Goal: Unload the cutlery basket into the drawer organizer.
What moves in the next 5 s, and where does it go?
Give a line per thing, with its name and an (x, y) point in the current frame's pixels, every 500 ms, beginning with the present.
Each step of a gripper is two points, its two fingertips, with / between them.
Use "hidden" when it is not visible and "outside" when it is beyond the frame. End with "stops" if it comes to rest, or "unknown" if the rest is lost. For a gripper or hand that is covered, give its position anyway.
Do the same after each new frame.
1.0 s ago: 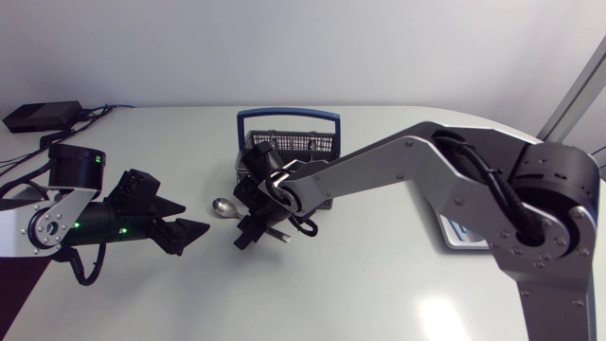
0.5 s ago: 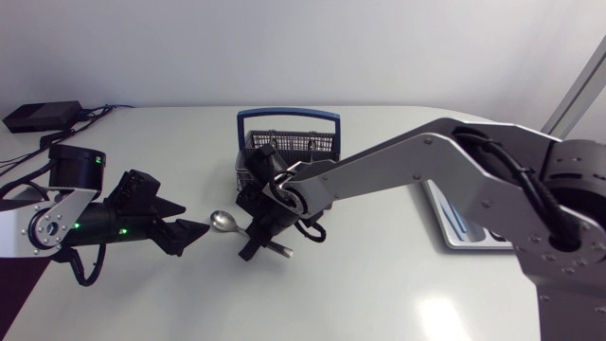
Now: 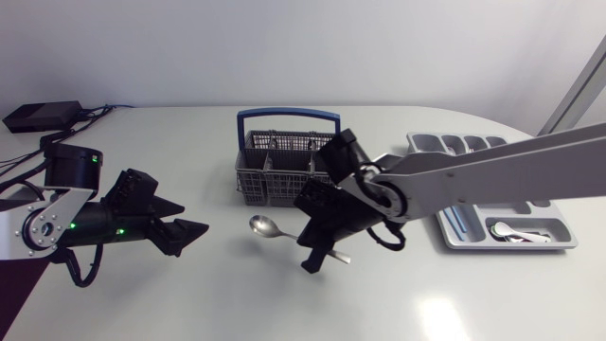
large metal spoon: (295, 239) (385, 189) (425, 174) (452, 167) (465, 167) stops
gray cutlery basket with blue handle: (288, 164) (288, 164) (288, 164) (288, 164) (288, 164) (288, 164) (288, 164) (291, 164) (291, 175) (292, 192) (291, 194)
left gripper: (209, 225)/(185, 208) (212, 228)/(188, 209) (212, 227)/(188, 208) (211, 226)/(187, 207) (210, 224)/(185, 206) (210, 210)/(189, 196) (220, 175)/(214, 171) (237, 171)/(232, 167) (240, 187)/(237, 183) (238, 211)/(233, 208) (235, 212)/(231, 208)
right gripper: (303, 245)/(307, 239) (387, 196)/(390, 191) (422, 179)/(425, 174) (444, 170)/(446, 165) (455, 166)/(456, 161) (441, 160)/(440, 154) (385, 157)/(385, 151) (352, 167)/(352, 162) (341, 188)/(342, 183) (349, 213)/(350, 206) (347, 218)/(350, 204)

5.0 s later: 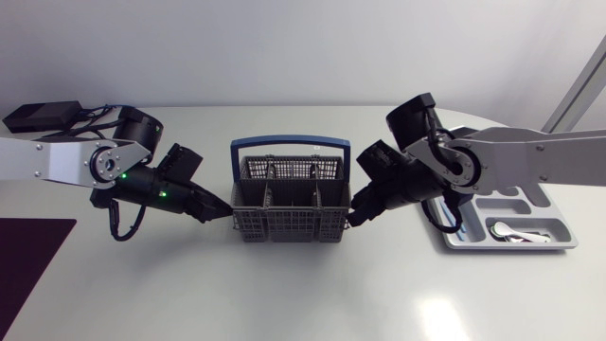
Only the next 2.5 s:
left gripper: (235, 212)/(231, 208) (217, 206)/(212, 202) (182, 182)/(151, 168) (151, 172)/(109, 156) (133, 186)/(89, 178) (126, 200)/(79, 195)
right gripper: (347, 218)/(350, 204) (383, 202)/(385, 189) (418, 172)/(449, 153) (479, 144)/(531, 128) (498, 171)/(557, 162) (495, 192)/(551, 189)

